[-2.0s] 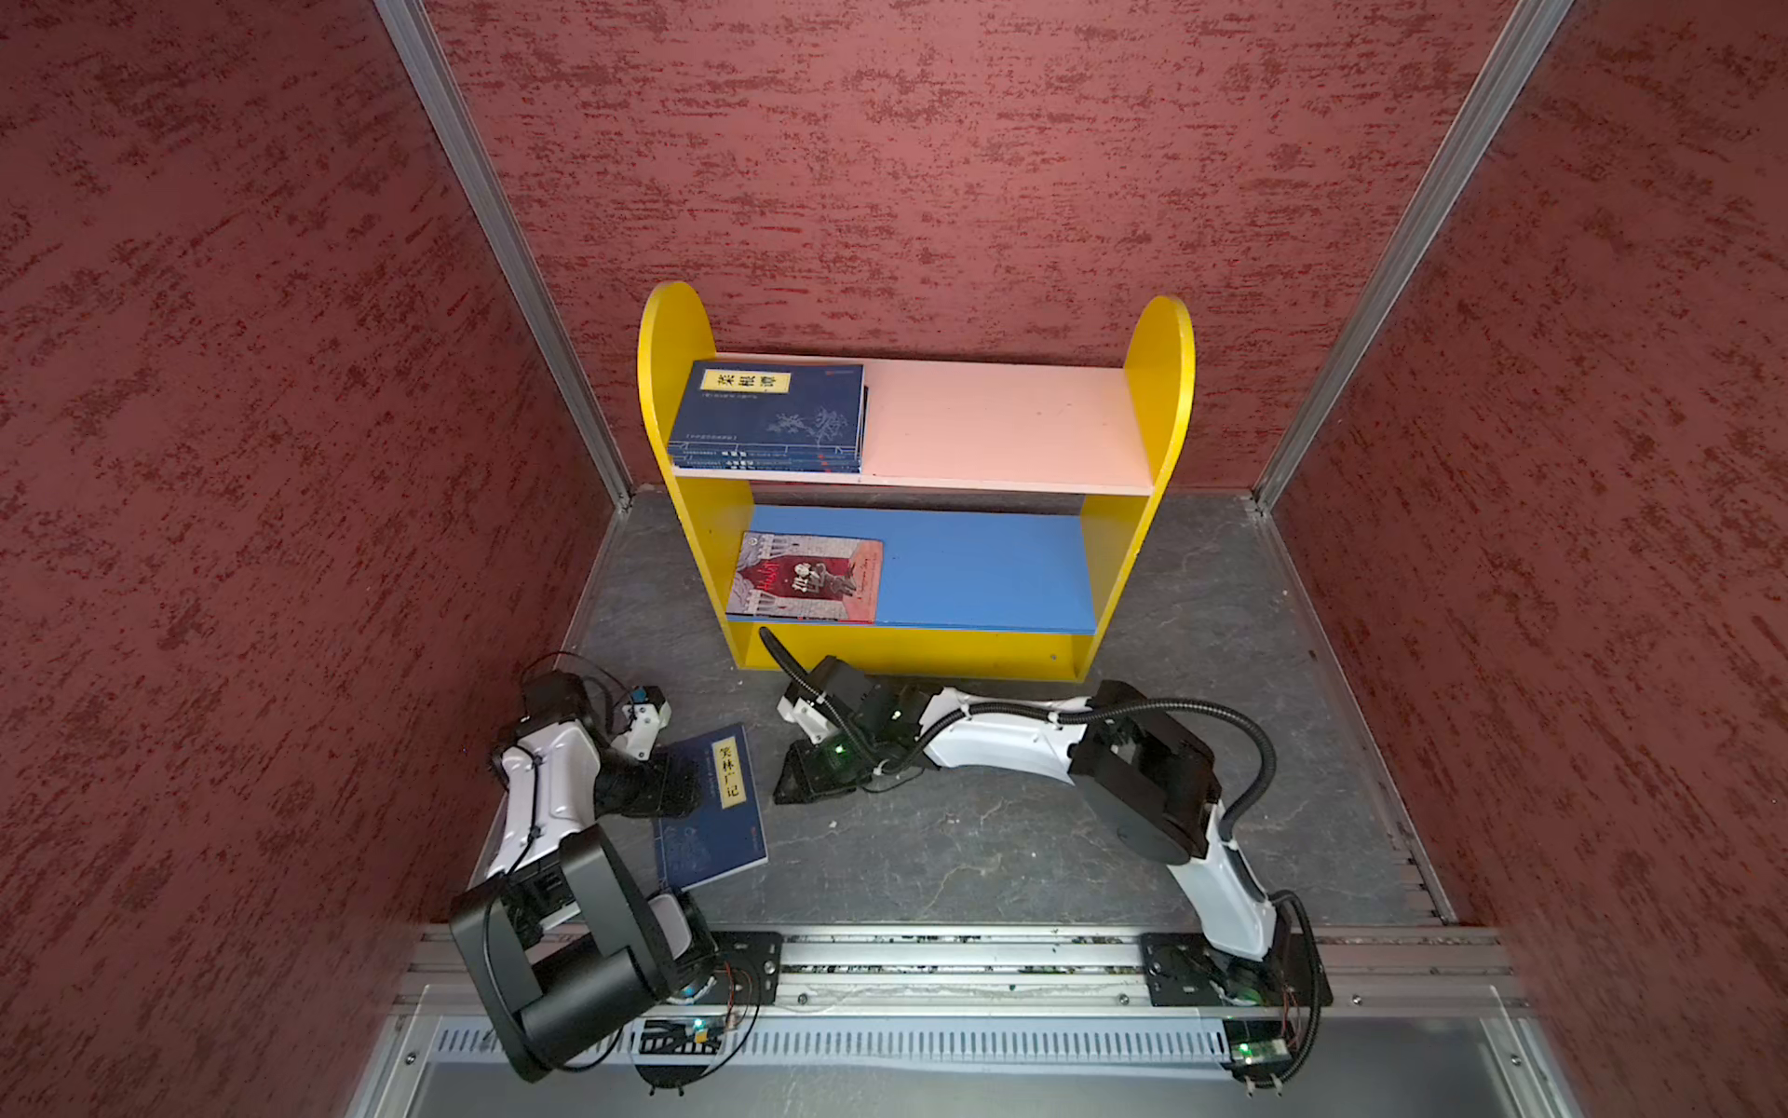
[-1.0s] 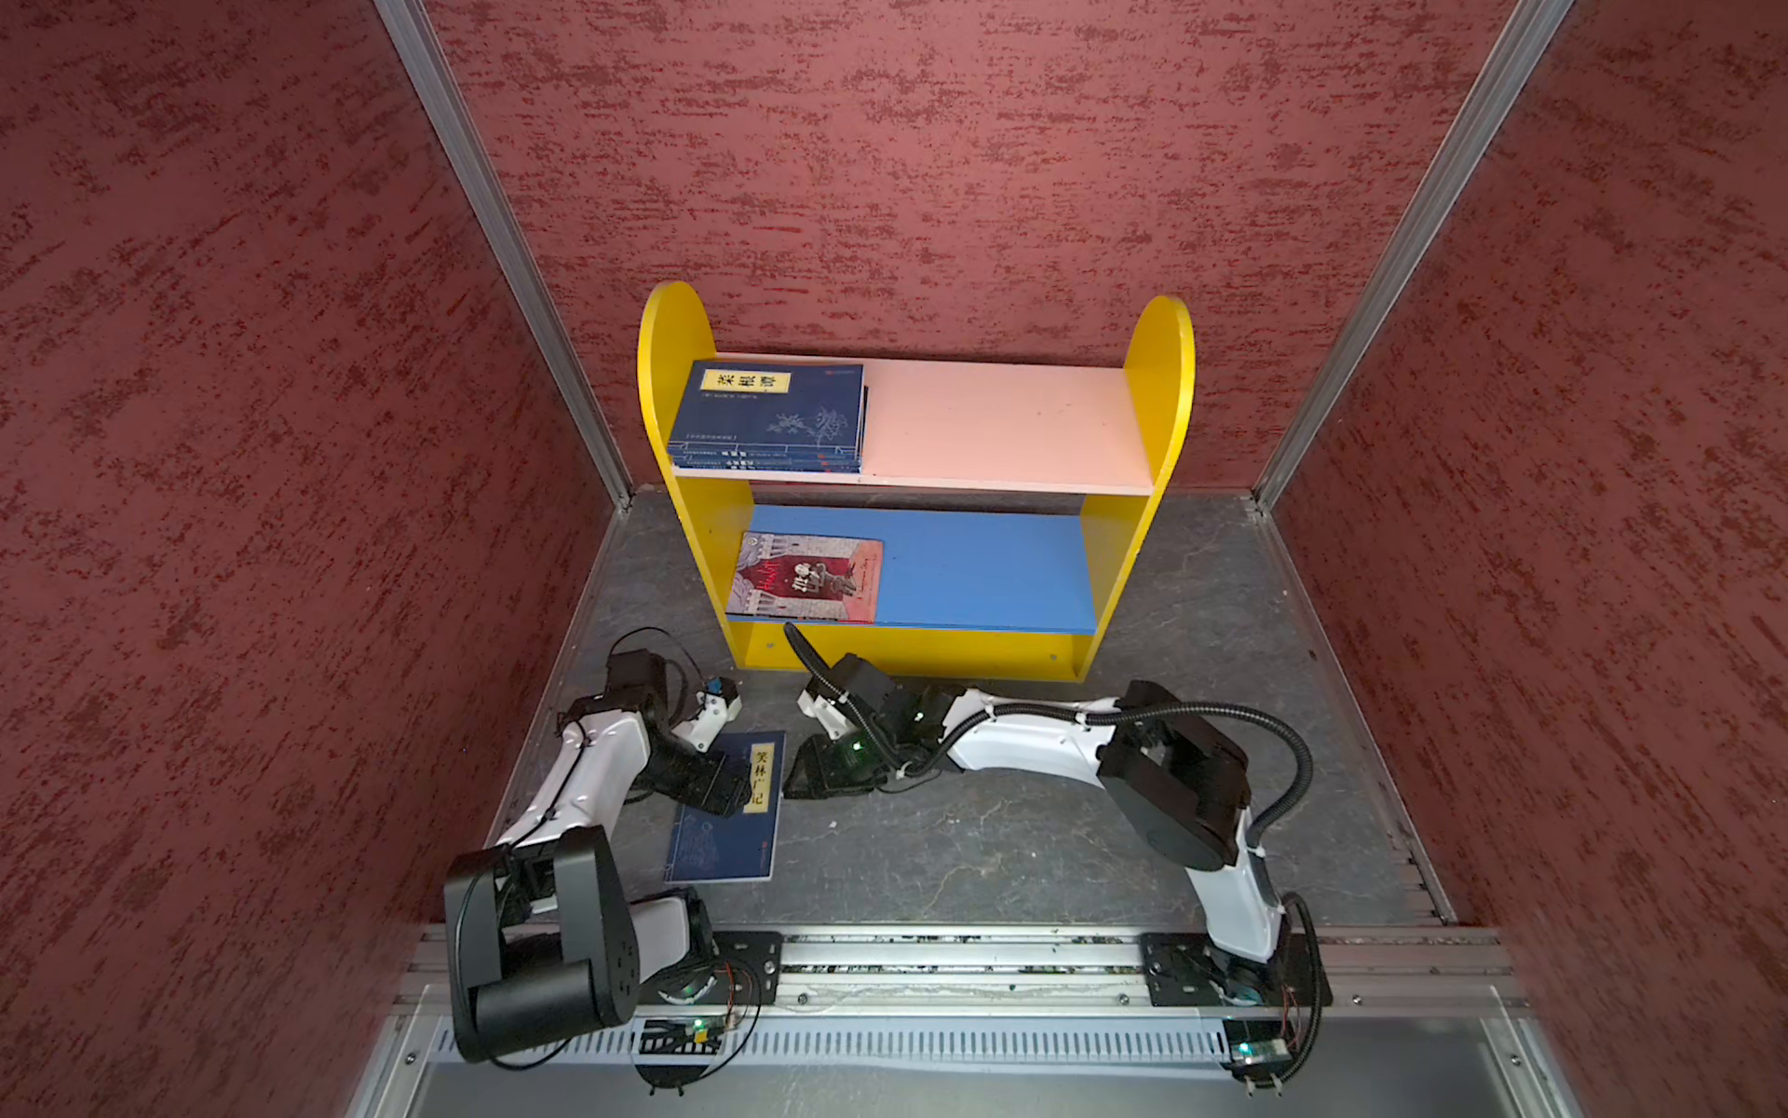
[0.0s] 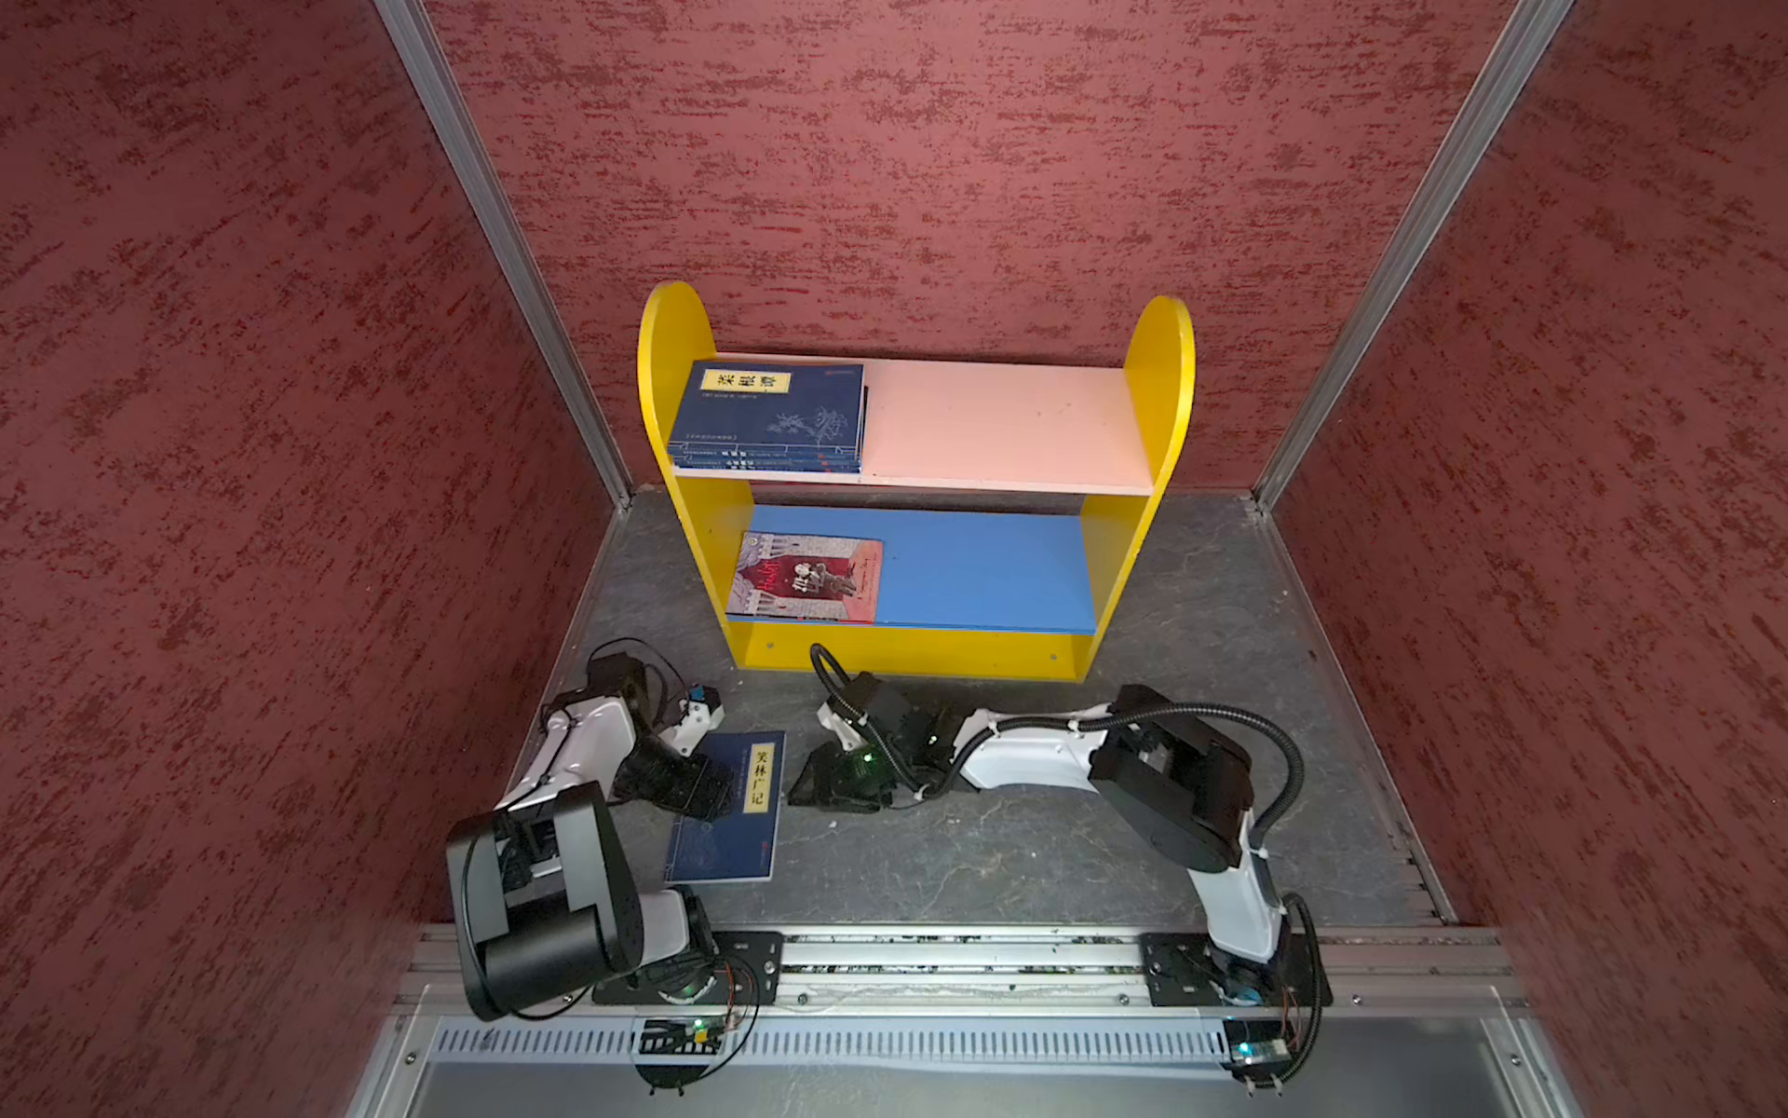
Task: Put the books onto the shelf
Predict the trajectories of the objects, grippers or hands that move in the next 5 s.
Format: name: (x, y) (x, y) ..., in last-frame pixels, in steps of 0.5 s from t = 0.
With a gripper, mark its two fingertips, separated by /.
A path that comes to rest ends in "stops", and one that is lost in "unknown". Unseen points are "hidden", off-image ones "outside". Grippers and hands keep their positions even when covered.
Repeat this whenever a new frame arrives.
dark blue book with yellow label: (729, 805) (729, 805) (732, 808) (742, 810) (752, 802) (760, 795) stops
robot's left gripper: (672, 792)/(731, 808) (674, 794)/(732, 811) (690, 790)/(748, 804) (700, 789)/(756, 798) (719, 772)/(762, 782) (734, 758)/(765, 764) (709, 768)/(752, 762) (708, 771)/(747, 771) (725, 773)/(762, 770) (735, 767)/(769, 767) (748, 760)/(771, 757)

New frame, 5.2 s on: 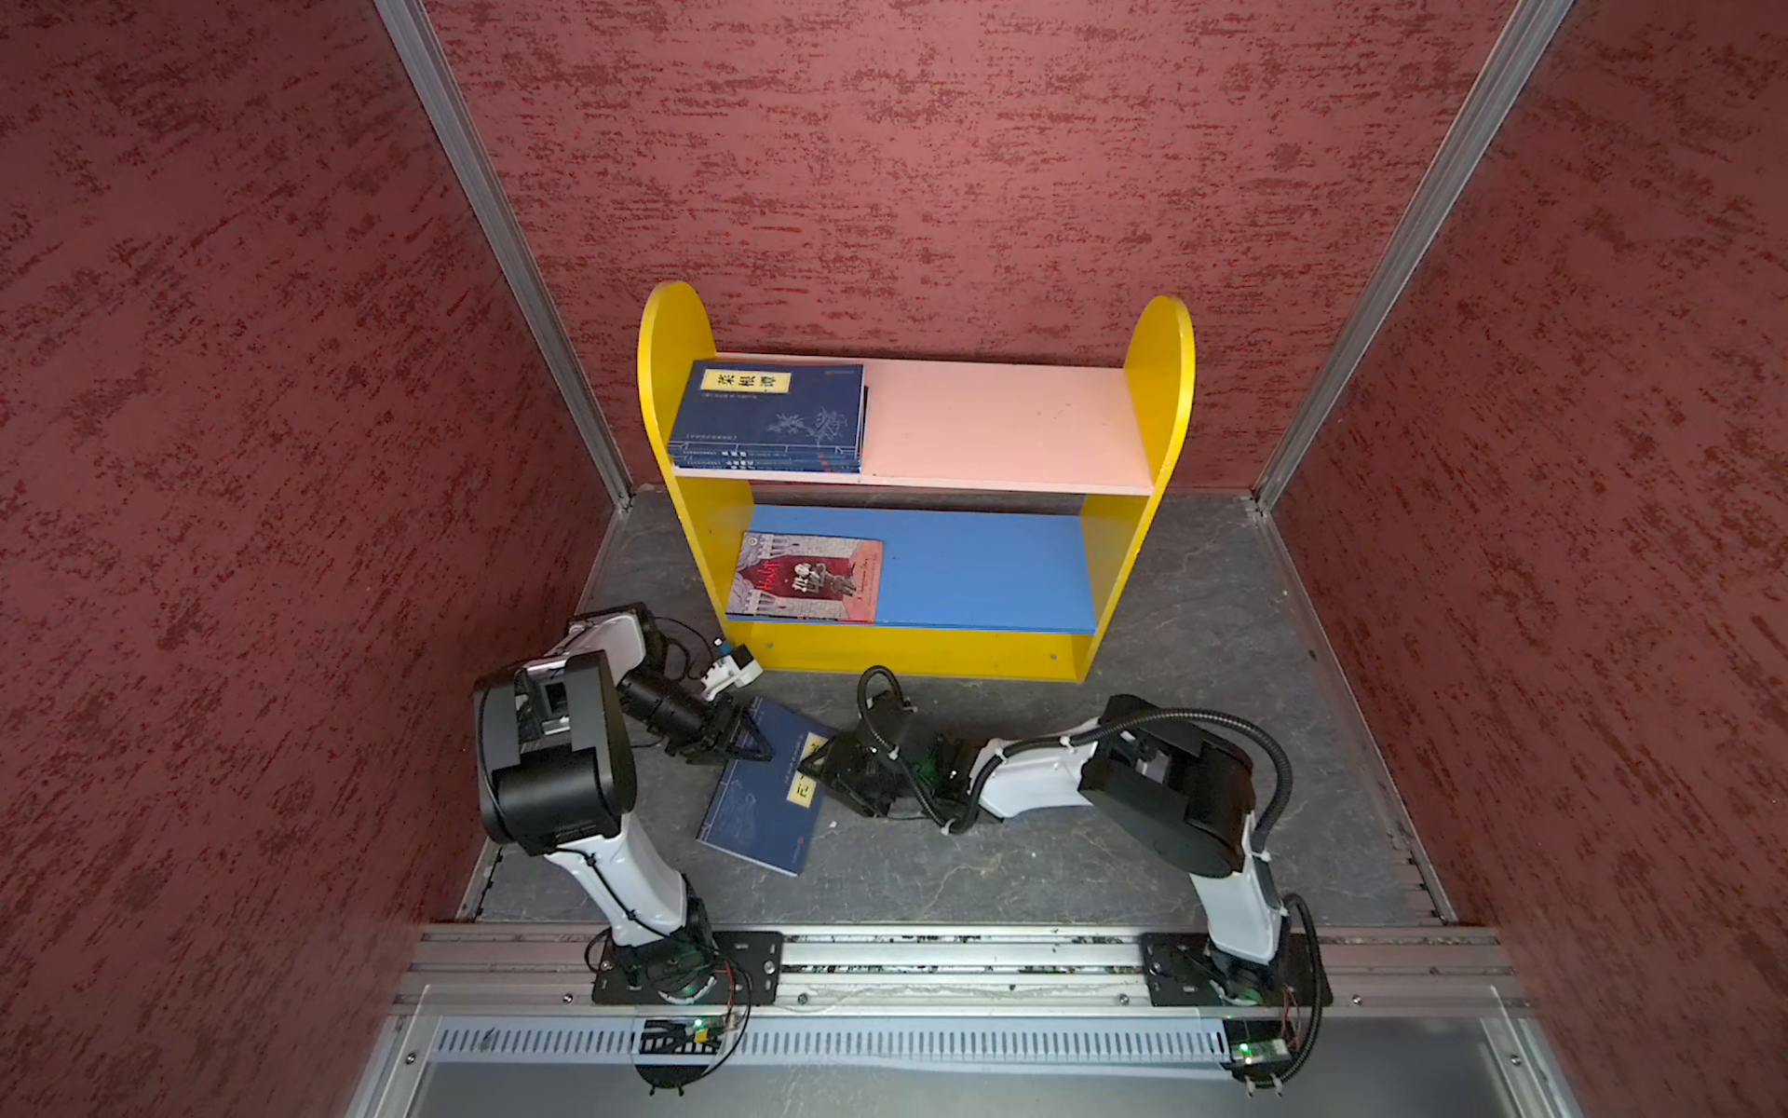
dark blue book with yellow label: (771, 785) (770, 764) (768, 721) (797, 652) (819, 512) (777, 386) (759, 382) (774, 358) (798, 361) (820, 398) (817, 404)
robot's left gripper: (753, 762)/(771, 757) (757, 754)/(760, 753) (745, 697)/(748, 699) (777, 661)/(780, 665) (789, 499)/(793, 501) (738, 397)/(741, 394) (725, 397)/(726, 393) (705, 422)/(706, 390) (687, 453)/(693, 414) (703, 426)/(709, 388) (754, 392)/(761, 356)
robot's right gripper: (804, 767)/(827, 786) (810, 760)/(834, 779) (837, 730)/(866, 747) (884, 687)/(912, 700) (946, 640)/(962, 645) (855, 520)/(877, 529) (811, 435)/(821, 448) (816, 402)/(818, 404) (868, 371)/(870, 374) (872, 406)/(874, 409) (865, 410)/(868, 414)

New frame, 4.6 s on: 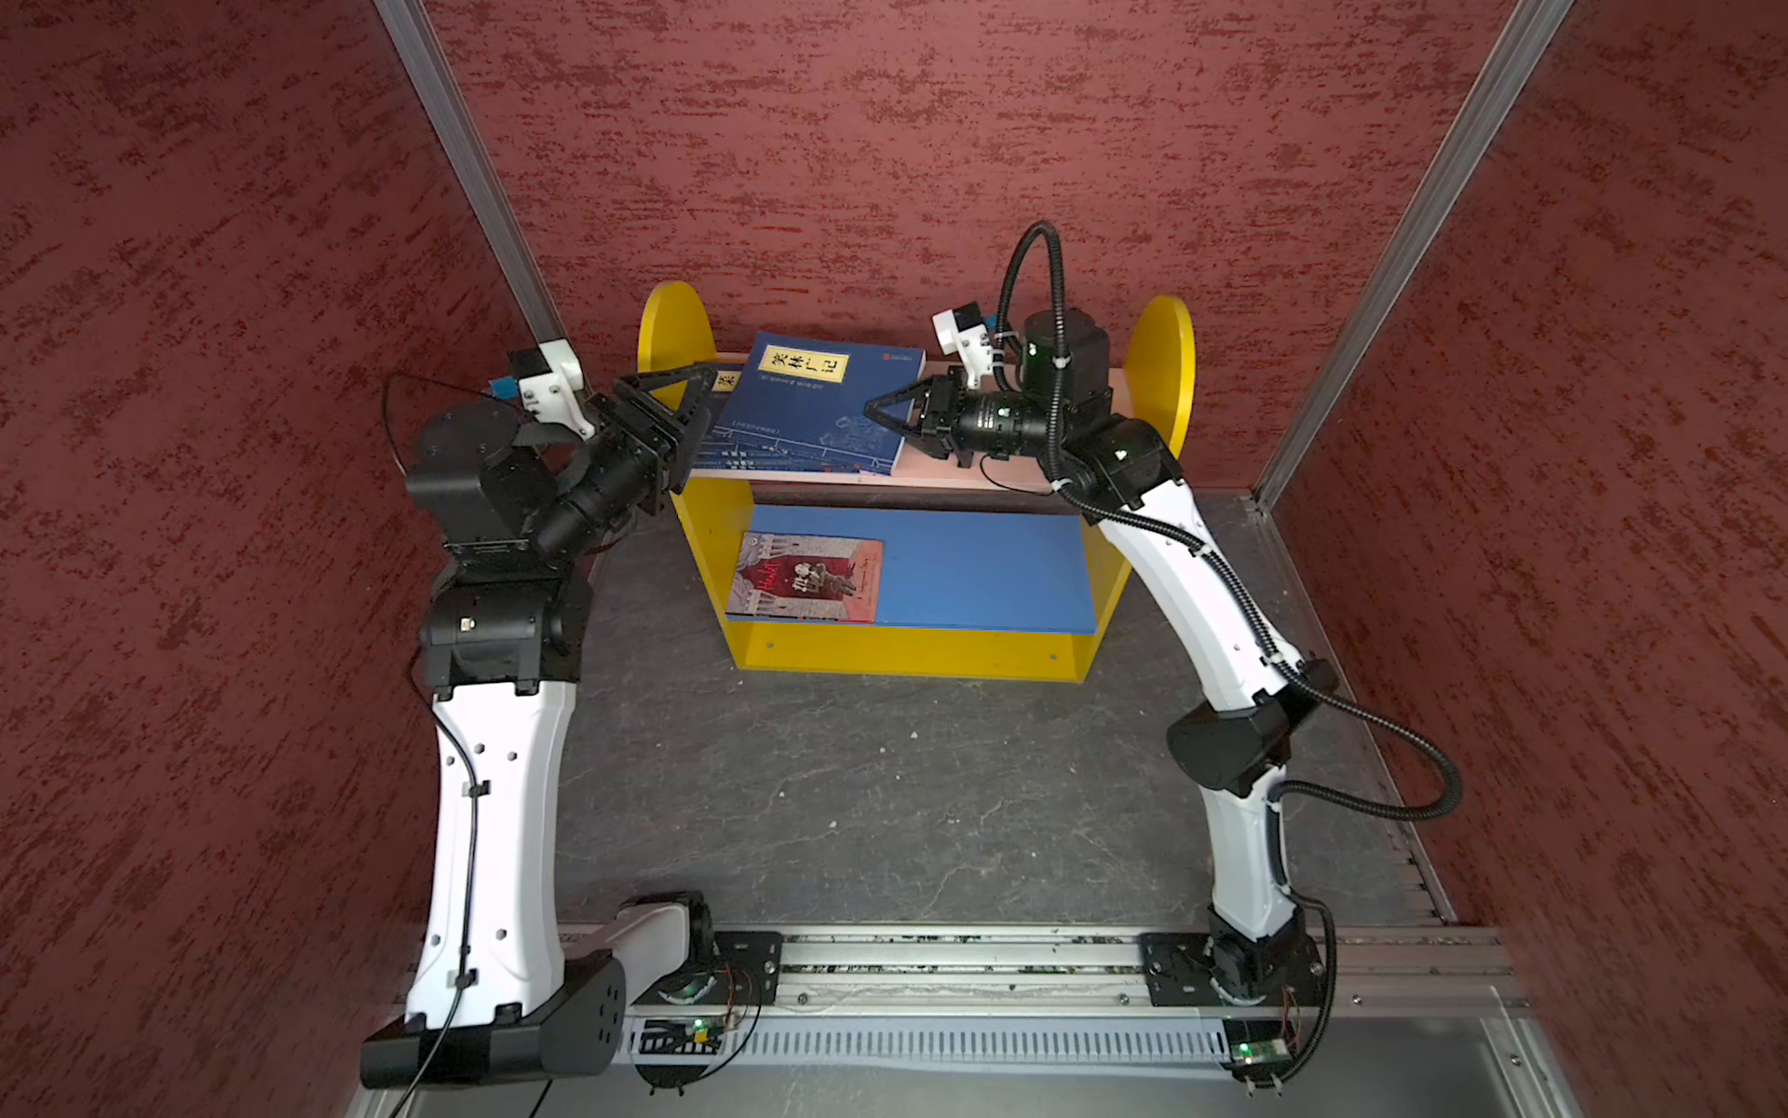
dark blue book with yellow label: (819, 400) (817, 405) (815, 408) (813, 408) (813, 408) (812, 408) (800, 408) (775, 411) stops
robot's left gripper: (705, 406)/(711, 369) (765, 394)/(772, 360) (760, 391)/(767, 361) (756, 383)/(764, 352) (707, 313)/(714, 281) (665, 303)/(669, 268) (657, 323)/(659, 288) (674, 344)/(679, 313) (724, 436)/(740, 437) (764, 494)/(780, 494) (768, 477)/(786, 476)
robot's right gripper: (870, 408)/(873, 411) (864, 408)/(869, 415) (874, 383)/(894, 408) (911, 372)/(933, 394) (915, 373)/(931, 389) (911, 382)/(924, 395) (898, 393)/(904, 399) (867, 389)/(875, 399) (901, 366)/(909, 373) (881, 403)/(891, 409) (876, 409)/(886, 414)

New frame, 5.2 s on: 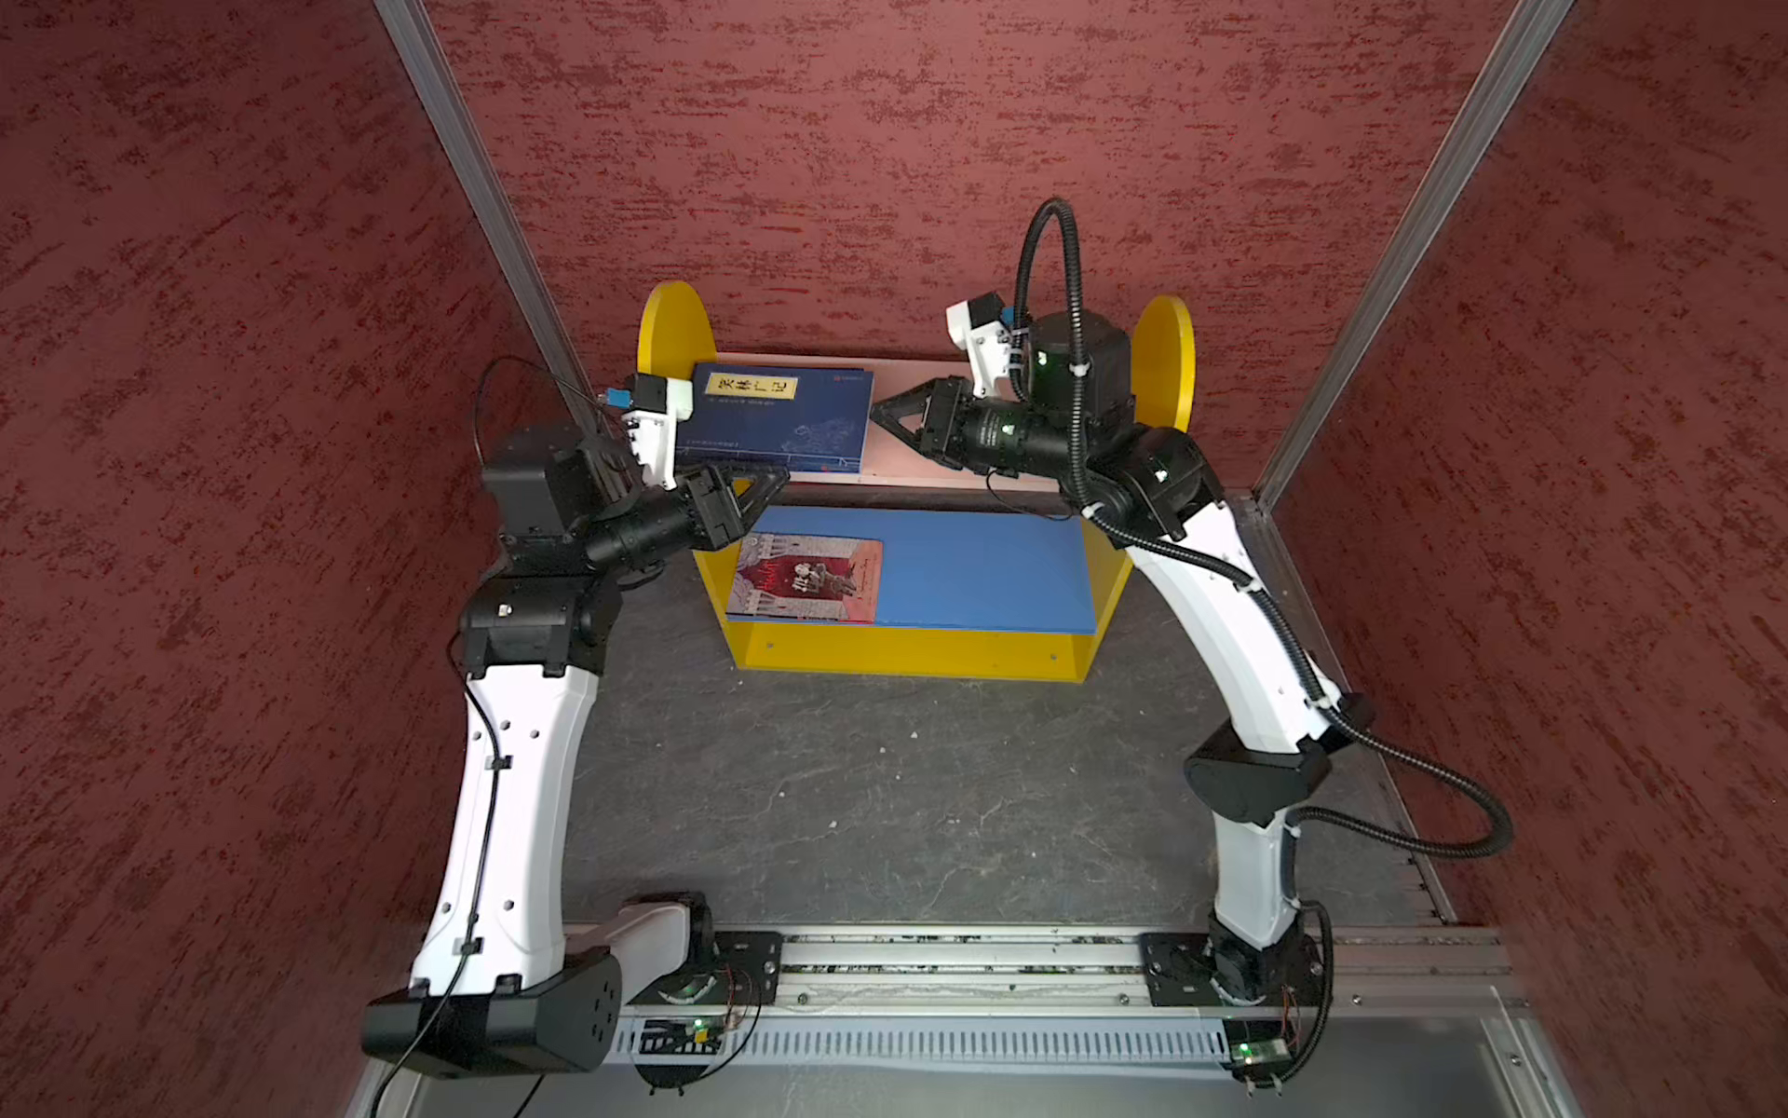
robot's left gripper: (767, 473)/(785, 471) (768, 462)/(787, 460) (766, 456)/(785, 452) (695, 421)/(708, 413) (637, 394)/(646, 384) (724, 434)/(732, 430) (629, 433)/(660, 425) (624, 597)/(666, 573) (641, 663)/(690, 641) (659, 652)/(715, 641) (693, 635)/(755, 632)
robot's right gripper: (873, 412)/(883, 417) (866, 416)/(877, 422) (865, 416)/(877, 422) (858, 419)/(868, 424) (853, 408)/(860, 413) (850, 402)/(861, 410) (880, 385)/(909, 392) (933, 651)/(988, 633) (1098, 635)/(1166, 643) (1182, 635)/(1251, 656) (1179, 643)/(1247, 660)

